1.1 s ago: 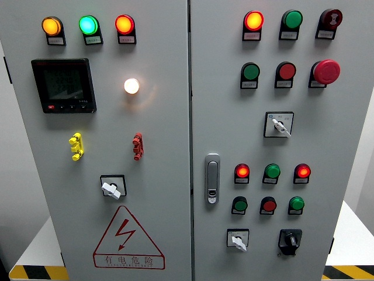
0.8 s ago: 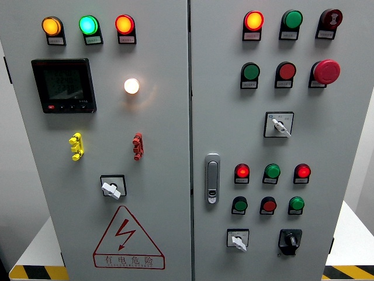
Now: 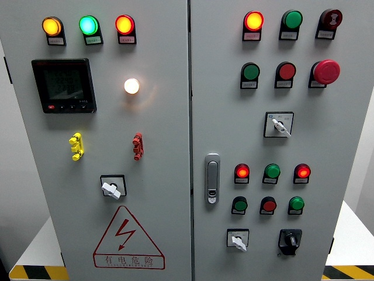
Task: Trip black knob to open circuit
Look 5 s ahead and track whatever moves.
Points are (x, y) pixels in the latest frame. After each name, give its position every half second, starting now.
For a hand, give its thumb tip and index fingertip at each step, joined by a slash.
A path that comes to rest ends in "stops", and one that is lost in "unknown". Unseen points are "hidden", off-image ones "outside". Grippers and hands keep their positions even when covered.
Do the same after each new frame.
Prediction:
right robot hand: outside outside outside outside outside outside (309, 280)/(320, 271) (296, 280)/(308, 259) (284, 277)/(295, 257) (284, 275)/(296, 254) (281, 273)/(295, 252)

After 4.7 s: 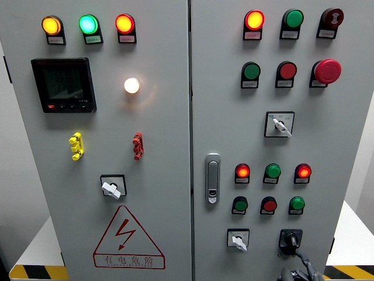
right robot hand: (282, 273)/(296, 252) (280, 273)/(295, 251) (277, 273)/(292, 251) (274, 273)/(289, 251) (272, 273)/(287, 251) (279, 274)/(292, 252) (292, 277)/(303, 257) (299, 280)/(311, 263) (300, 278)/(315, 263) (306, 275)/(321, 263) (314, 275)/(327, 265)

